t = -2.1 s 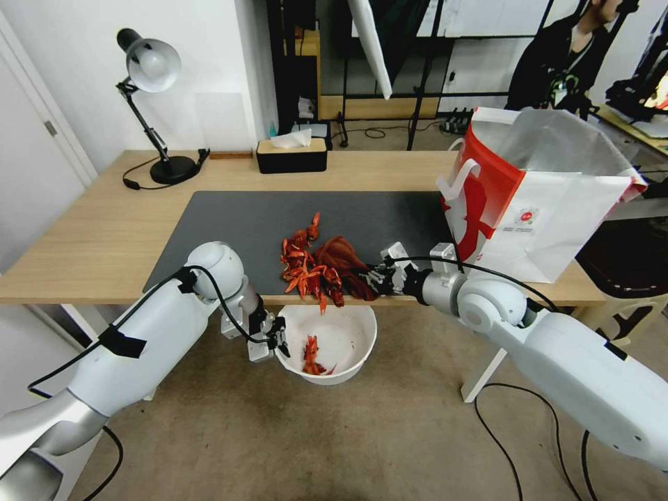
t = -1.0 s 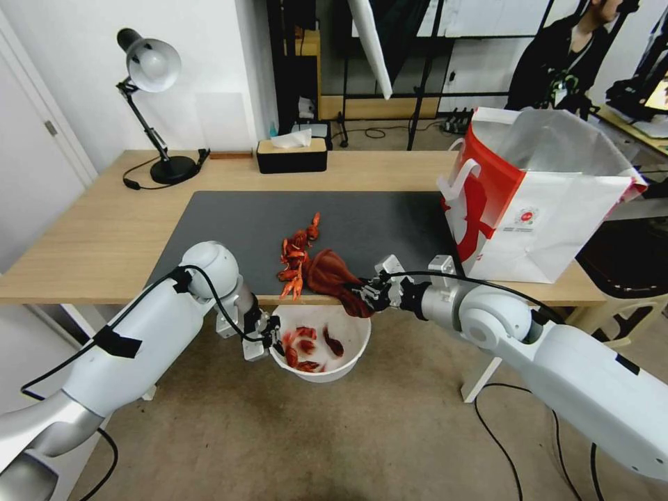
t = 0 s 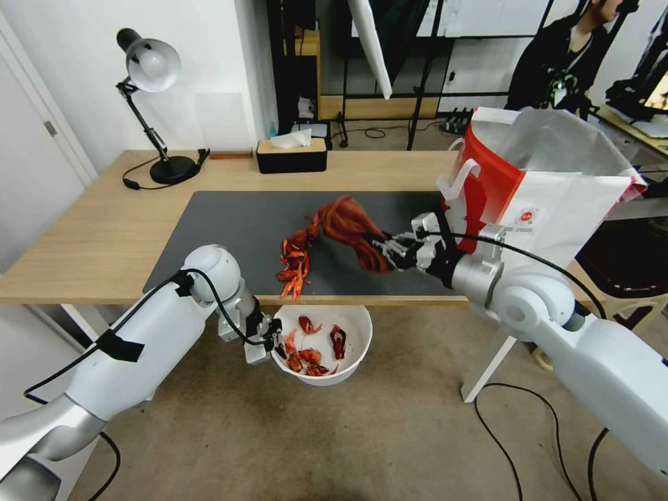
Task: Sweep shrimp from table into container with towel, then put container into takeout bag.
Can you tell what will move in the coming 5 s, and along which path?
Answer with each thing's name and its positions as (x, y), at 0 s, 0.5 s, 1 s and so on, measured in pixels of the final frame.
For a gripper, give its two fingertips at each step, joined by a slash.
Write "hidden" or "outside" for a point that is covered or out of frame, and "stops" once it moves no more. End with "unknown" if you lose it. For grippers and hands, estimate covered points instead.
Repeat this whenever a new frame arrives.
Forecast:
reddish-brown towel: (353, 232) (344, 215) (335, 198) (326, 181) (320, 193) (312, 206) (310, 217) (303, 222) (297, 231) (293, 241) (294, 246)
white round container: (322, 341) (315, 342) (308, 343) (302, 343) (291, 341) (286, 339) (285, 340) (288, 338) (288, 337) (284, 334) (283, 333)
pile of red shrimp: (306, 300) (302, 301) (299, 302) (295, 303) (291, 302) (289, 302) (289, 304) (289, 304) (288, 306) stops
robot's left gripper: (282, 356)/(282, 356) (274, 360)/(274, 360) (266, 361)/(265, 361) (264, 360)/(264, 360) (258, 360)/(258, 360) (249, 358)/(249, 358) (249, 360)/(249, 360) (251, 357)/(251, 357) (252, 356)/(252, 356) (249, 353)/(249, 353) (246, 352)/(246, 352)
robot's right gripper: (368, 239)/(366, 240) (357, 199)/(356, 199) (338, 175)/(337, 176) (334, 182)/(333, 183) (330, 191)/(329, 191) (321, 206)/(320, 206) (321, 219)/(320, 219) (315, 224)/(314, 225) (309, 233)/(308, 234) (307, 243)/(305, 244) (307, 248)/(306, 249)

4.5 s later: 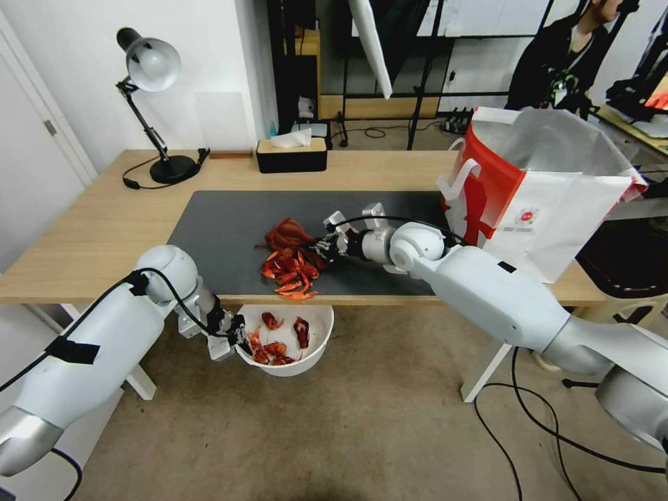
reddish-brown towel: (293, 241) (294, 246) (294, 254) (294, 262) (293, 266) (292, 271) (291, 279) (293, 277) (302, 247) (306, 242) (309, 240)
white round container: (284, 334) (283, 333) (283, 333) (282, 333) (279, 333) (277, 333) (277, 334) (276, 338) (273, 342) (267, 344) (262, 345)
pile of red shrimp: (284, 305) (283, 307) (282, 310) (280, 315) (277, 322) (275, 328) (274, 339) (275, 342) (272, 347) (266, 350) (261, 352)
robot's left gripper: (249, 353)/(249, 353) (246, 352)/(246, 352) (247, 350)/(247, 350) (246, 351)/(246, 351) (242, 351)/(242, 351) (241, 353)/(241, 353) (241, 354)/(241, 354) (241, 358)/(240, 358) (238, 366)/(238, 366) (231, 370)/(231, 370) (226, 370)/(226, 370)
robot's right gripper: (307, 243)/(305, 244) (307, 248)/(306, 249) (306, 254)/(305, 255) (309, 264)/(307, 265) (307, 267)/(305, 268) (304, 268)/(303, 270) (304, 279)/(303, 280) (305, 281)/(304, 283) (325, 229)/(324, 230) (325, 226)/(324, 227) (319, 236)/(318, 237)

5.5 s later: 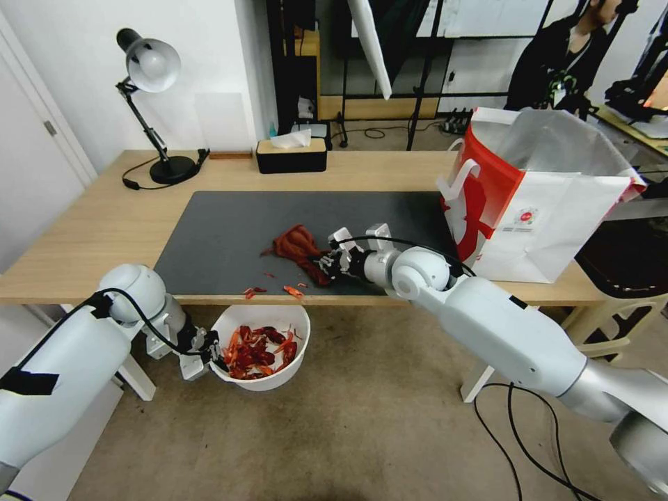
reddish-brown towel: (302, 253) (286, 262) (270, 273) (258, 289) (254, 311) (260, 266) (297, 221) (366, 203) (414, 222) (422, 237) (419, 247)
pile of red shrimp: (259, 351) (258, 352) (257, 350) (257, 348) (258, 351) (260, 353) (262, 355) (265, 357) stops
robot's right gripper: (313, 258)/(312, 259) (298, 271)/(297, 272) (284, 280)/(283, 282) (270, 295)/(269, 297) (265, 312)/(264, 313) (268, 273)/(267, 274) (315, 208)/(313, 209) (378, 200)/(376, 201) (428, 231)/(426, 231) (433, 241)/(431, 241) (429, 248)/(422, 248)

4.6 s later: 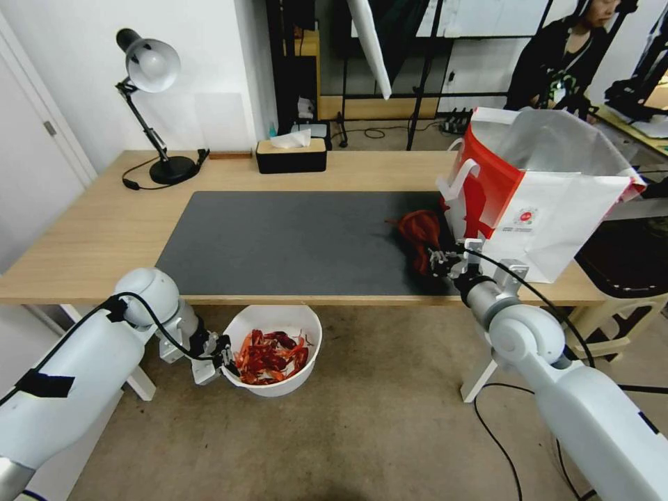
reddish-brown towel: (422, 239) (418, 249) (418, 256) stops
white round container: (271, 350) (270, 350) (269, 351) (271, 354) (282, 368) (291, 375) (283, 348) (276, 321) (275, 290) (296, 246) (319, 227)
pile of red shrimp: (271, 357) (270, 357) (269, 358) (271, 363) (283, 379) (293, 387) (286, 361) (280, 335) (278, 304) (299, 260) (321, 241)
robot's left gripper: (236, 374)/(236, 374) (234, 374)/(234, 374) (235, 376)/(235, 376) (234, 379)/(234, 379) (245, 394)/(244, 394) (253, 403)/(252, 403) (248, 393)/(248, 394) (232, 371)/(232, 371) (232, 330)/(232, 330) (255, 281)/(254, 281) (282, 258)/(281, 258)
robot's right gripper: (431, 243)/(429, 243) (431, 248)/(418, 247) (450, 234)/(414, 233) (461, 245)/(413, 250) (471, 252)/(420, 261) (480, 261)/(428, 268) (488, 271)/(434, 277) (483, 278)/(430, 284) (477, 277)/(425, 284) stops

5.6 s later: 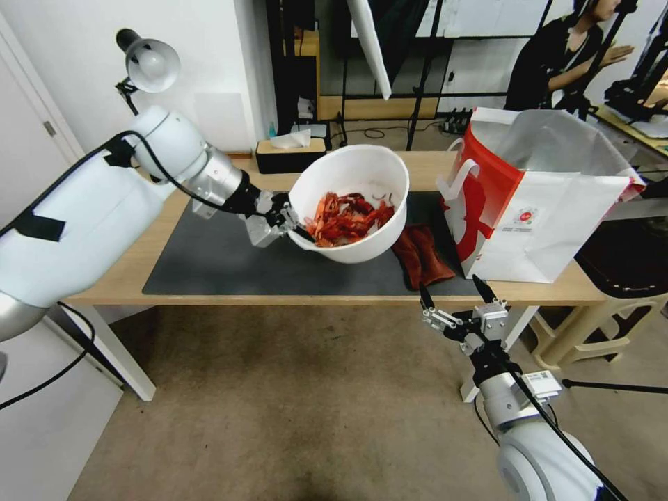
white round container: (348, 205) (381, 171) (415, 138) (441, 107) (471, 94) (500, 82) (536, 82) (551, 82) (552, 80) (547, 87) (545, 92)
pile of red shrimp: (349, 218) (379, 187) (410, 156) (436, 129) (464, 118) (492, 109) (523, 110) (536, 110) (538, 108) (535, 114) (533, 119)
robot's left gripper: (310, 240)/(310, 240) (336, 207)/(336, 207) (373, 181)/(372, 181) (391, 155)/(391, 155) (421, 147)/(421, 147) (439, 140)/(438, 140) (468, 144)/(468, 144) (500, 138)/(499, 138) (498, 135)/(498, 135) (488, 145)/(487, 146) (485, 152)/(484, 152)

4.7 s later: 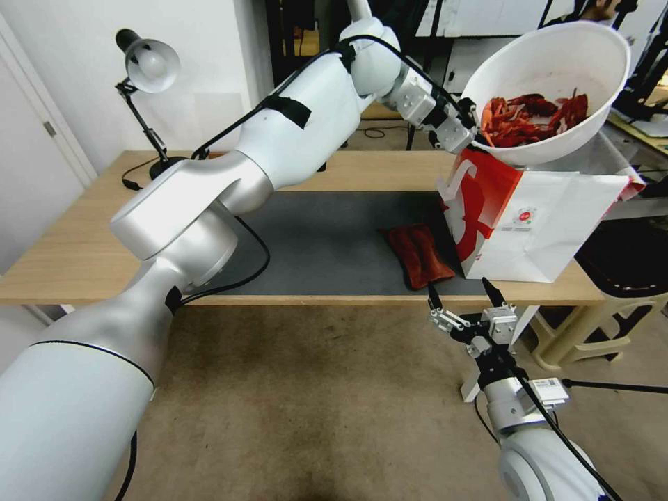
white round container: (544, 93) (546, 91) (535, 152) (526, 194) stops
robot's left gripper: (486, 149)/(486, 149) (486, 150)/(486, 151) (504, 129)/(486, 148) (525, 102)/(483, 149) (525, 51)/(499, 115) (416, 28)/(445, 73) (351, 52)/(395, 78) (255, 97)/(300, 117) (217, 149)/(265, 163) (198, 194)/(249, 204) (198, 235)/(251, 243)
robot's right gripper: (484, 279)/(431, 283) (484, 279)/(431, 283) (483, 281)/(431, 284) (484, 282)/(431, 285) (485, 280)/(432, 283) (486, 282)/(432, 286) (488, 281)/(434, 284) (487, 279)/(432, 282) (481, 281)/(427, 284) (485, 277)/(430, 280) (496, 274)/(440, 276)

